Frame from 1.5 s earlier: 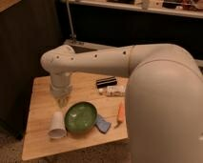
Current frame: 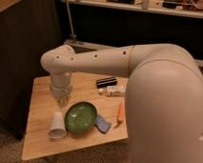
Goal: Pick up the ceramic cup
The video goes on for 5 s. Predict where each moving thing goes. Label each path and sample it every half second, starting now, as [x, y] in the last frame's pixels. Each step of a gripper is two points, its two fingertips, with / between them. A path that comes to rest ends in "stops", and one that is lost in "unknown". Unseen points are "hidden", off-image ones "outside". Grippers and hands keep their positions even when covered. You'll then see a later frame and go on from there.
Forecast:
white ceramic cup: [57, 126] [57, 126] [57, 126] [57, 126] [57, 126] [57, 126] [57, 126] [57, 126] [57, 126] [54, 130] [51, 133]
robot's right gripper: [59, 106]/[65, 104] [59, 106]/[65, 104] [58, 108]/[64, 106] [53, 118]/[59, 115] [49, 121]/[55, 118] [40, 125]/[60, 116] [38, 126]/[61, 114] [39, 128]/[61, 116] [41, 130]/[61, 119] [42, 133]/[58, 124] [40, 135]/[56, 126]

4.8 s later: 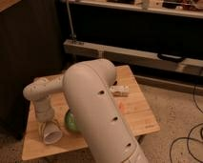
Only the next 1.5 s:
white ceramic cup: [52, 133] [50, 134] [48, 132] [46, 128]
robot's right gripper: [41, 134]/[57, 125] [41, 136]/[54, 128] [45, 130]/[47, 129] [42, 121]/[44, 121]

